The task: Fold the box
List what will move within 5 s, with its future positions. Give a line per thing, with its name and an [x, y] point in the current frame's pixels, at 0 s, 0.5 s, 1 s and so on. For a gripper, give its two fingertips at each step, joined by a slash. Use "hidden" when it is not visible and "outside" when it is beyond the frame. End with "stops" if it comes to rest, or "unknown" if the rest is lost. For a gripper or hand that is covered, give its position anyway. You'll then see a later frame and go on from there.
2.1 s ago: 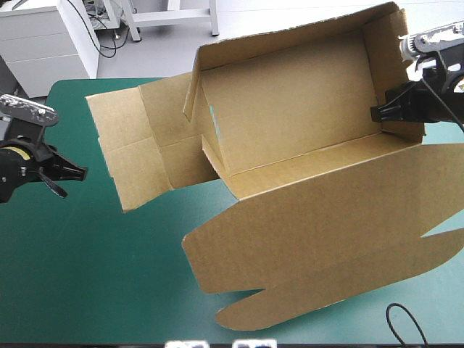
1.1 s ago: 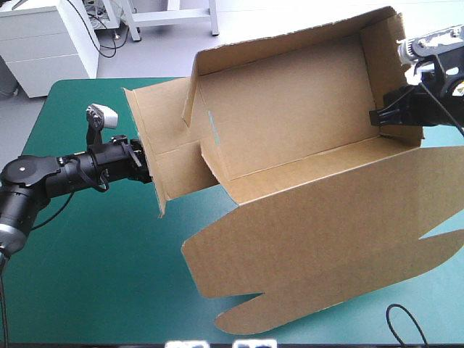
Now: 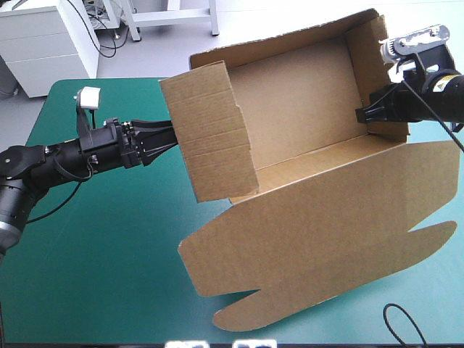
brown cardboard box: [312, 170] [312, 168] [304, 162] [292, 155] [279, 148] [271, 163] [267, 193] [267, 223] [267, 235] [271, 239] [270, 238]
left gripper: [194, 133]/[191, 126] [201, 138]/[198, 123] [212, 128]/[207, 117] [209, 123]/[203, 115] [206, 119]/[198, 114] [202, 125]/[193, 122] [200, 140]/[191, 138] [205, 162]/[196, 159] [206, 169]/[197, 167] [207, 174]/[198, 172] [210, 168]/[194, 163]
right gripper: [365, 110]/[373, 106] [364, 109]/[373, 105] [354, 107]/[362, 103] [342, 104]/[351, 100] [331, 101]/[340, 97] [323, 111]/[332, 108] [315, 130]/[324, 128] [307, 153]/[316, 151] [307, 165]/[315, 163] [306, 168]/[315, 166] [303, 162]/[314, 160]

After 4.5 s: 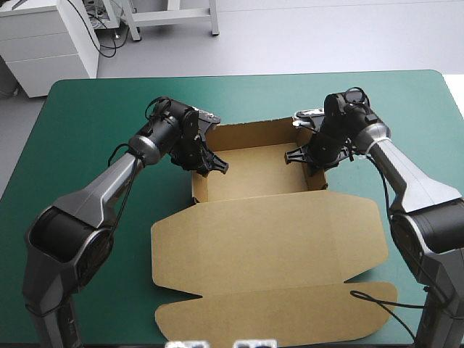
brown cardboard box: [271, 239] [270, 238] [270, 238] [270, 238] [270, 238] [269, 238] [276, 233] [337, 201] [390, 175] [398, 178] [399, 177]
left gripper: [207, 174]/[198, 172] [210, 168]/[194, 163] [207, 165]/[185, 155] [172, 182]/[152, 158] [135, 251]/[118, 225] [124, 299]/[107, 277] [124, 297]/[108, 274] [125, 296]/[108, 272] [126, 293]/[109, 269] [127, 289]/[111, 265] [126, 289]/[110, 264]
right gripper: [306, 168]/[315, 166] [303, 162]/[314, 160] [301, 155]/[314, 153] [303, 147]/[316, 144] [302, 148]/[316, 145] [301, 155]/[314, 153] [314, 165]/[322, 163] [389, 146]/[398, 146] [453, 132]/[460, 133] [462, 136]/[463, 139] [463, 129]/[463, 133]

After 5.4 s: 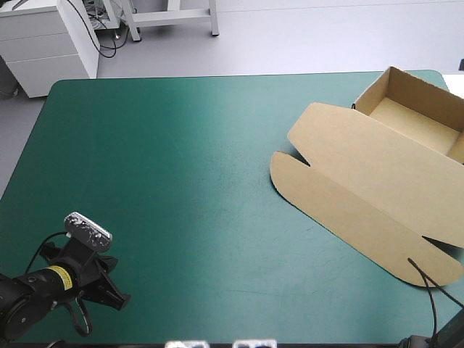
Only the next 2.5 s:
right gripper: outside [393, 87]/[422, 83] [341, 165]/[356, 145] [357, 246]/[370, 215] [368, 289]/[383, 253] [364, 300]/[380, 267]

